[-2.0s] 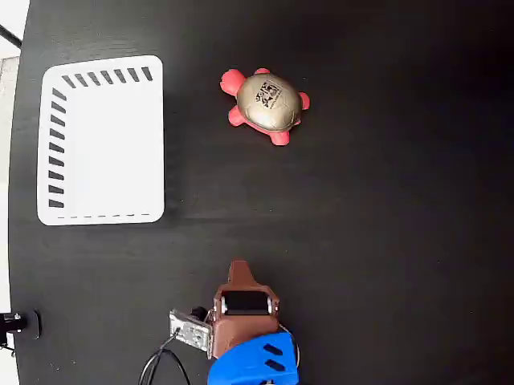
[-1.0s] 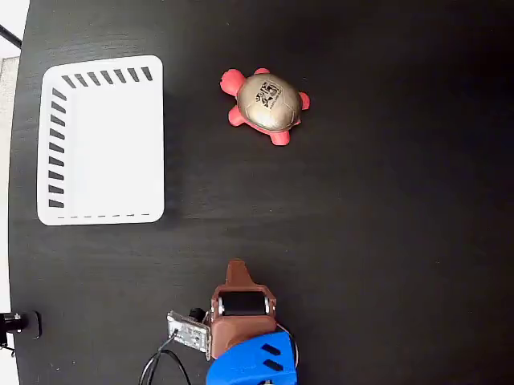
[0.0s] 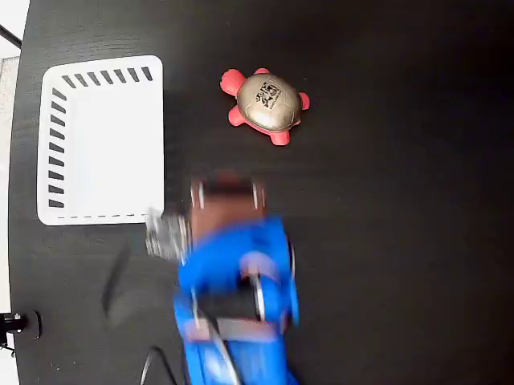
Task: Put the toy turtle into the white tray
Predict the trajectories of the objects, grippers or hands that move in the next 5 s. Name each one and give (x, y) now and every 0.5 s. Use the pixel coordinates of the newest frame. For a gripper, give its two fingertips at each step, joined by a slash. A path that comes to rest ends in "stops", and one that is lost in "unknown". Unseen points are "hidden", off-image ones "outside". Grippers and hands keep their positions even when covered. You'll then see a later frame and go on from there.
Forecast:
red toy turtle with gold shell: (266, 104) (266, 104) hidden hidden hidden hidden (266, 104) (266, 104) (266, 103) (268, 106) (233, 88)
brown robot gripper: (227, 172)/(227, 180) (235, 116)/(234, 124) (258, 99)/(251, 115) (271, 86)/(252, 124) (278, 78)/(257, 129) (277, 76)/(257, 131) (276, 77)/(257, 132) (276, 82)/(259, 131) (275, 85)/(261, 126) (278, 85)/(263, 127) (247, 68)/(231, 113)

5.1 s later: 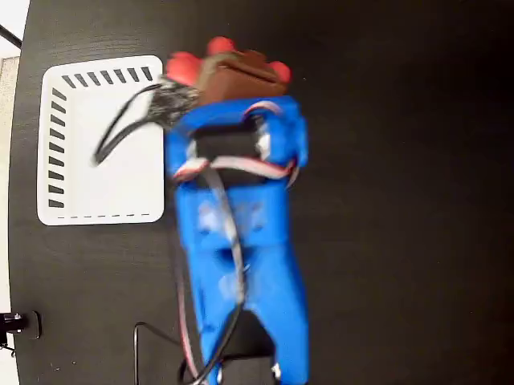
red toy turtle with gold shell: (229, 86) (123, 95) (90, 117) (92, 131) (97, 136) (101, 139) (112, 131) stops
brown robot gripper: (243, 66)/(226, 111) (132, 72)/(122, 119) (97, 92)/(93, 140) (98, 104)/(95, 153) (103, 108)/(100, 157) (108, 109)/(104, 160) (108, 100)/(103, 161) (128, 104)/(124, 154) (154, 112)/(152, 145) (197, 163)/(199, 180) (229, 235)/(229, 244)

